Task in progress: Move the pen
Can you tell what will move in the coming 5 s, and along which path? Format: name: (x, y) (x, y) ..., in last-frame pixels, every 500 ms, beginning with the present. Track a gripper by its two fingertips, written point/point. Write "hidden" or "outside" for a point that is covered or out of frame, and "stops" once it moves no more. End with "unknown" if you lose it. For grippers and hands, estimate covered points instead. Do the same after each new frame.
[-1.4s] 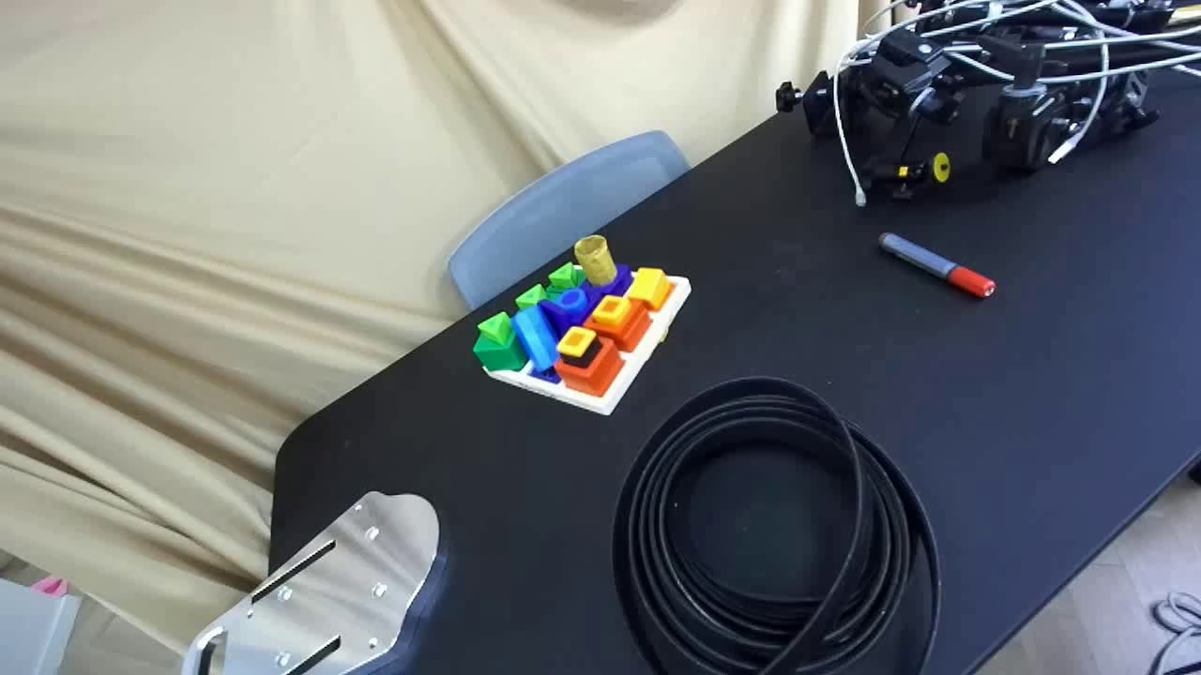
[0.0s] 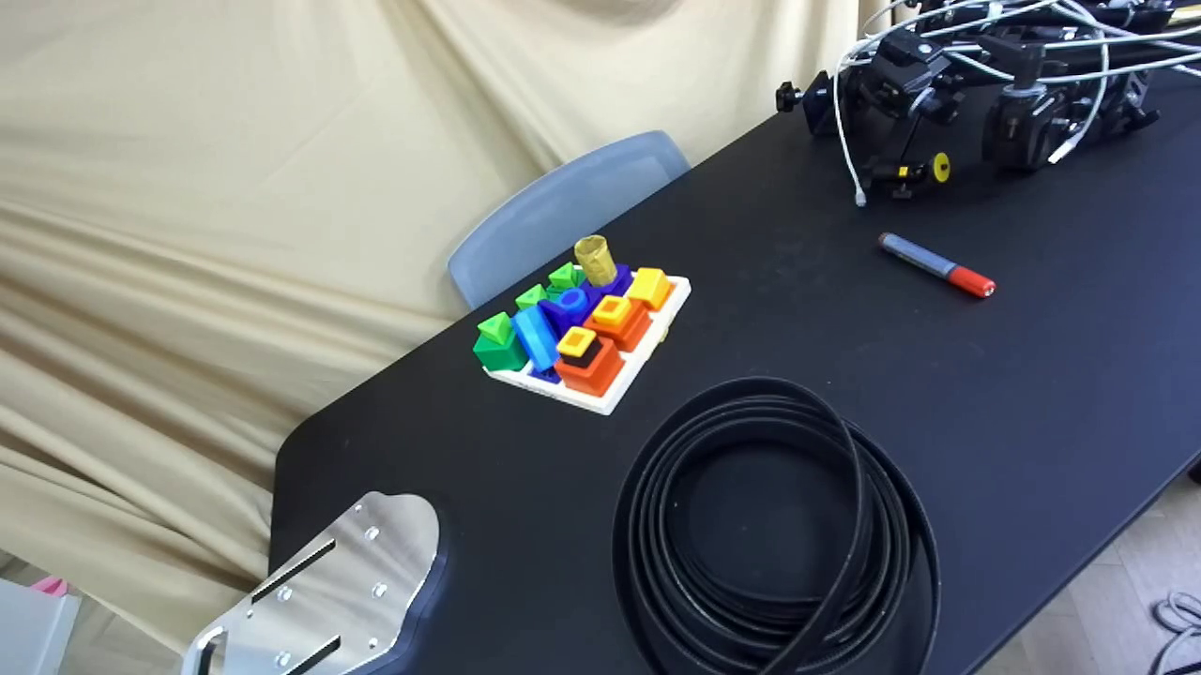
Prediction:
grey marker pen with red cap: (936, 264) (936, 264) (936, 264) (936, 264) (936, 264) (936, 264) (937, 264) (943, 260) (924, 243) (889, 246) (837, 270)
black robot gripper: outside outside (978, 163)/(1070, 116) (960, 229)/(1047, 184) (942, 255)/(1025, 212) (926, 271)/(1005, 228) (928, 273)/(973, 245) (932, 263)/(950, 250) (914, 248)/(933, 235) (880, 251)/(898, 238) (826, 274)/(845, 263)

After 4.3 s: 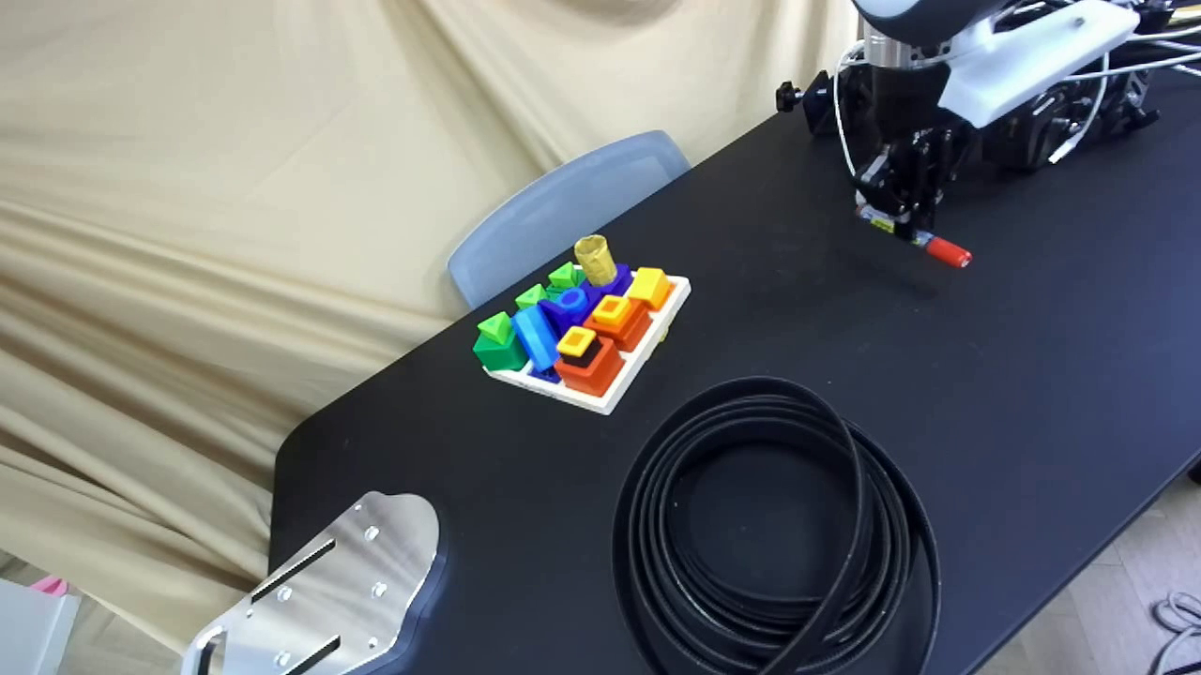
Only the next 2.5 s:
grey marker pen with red cap: (914, 234) (861, 259) (809, 283) (800, 325) (787, 336) (777, 341)
black robot gripper: (904, 240)/(923, 227) (851, 263)/(870, 251) (798, 287)/(816, 276) (789, 327)/(808, 316) (774, 338)/(796, 325) (756, 343)/(799, 315)

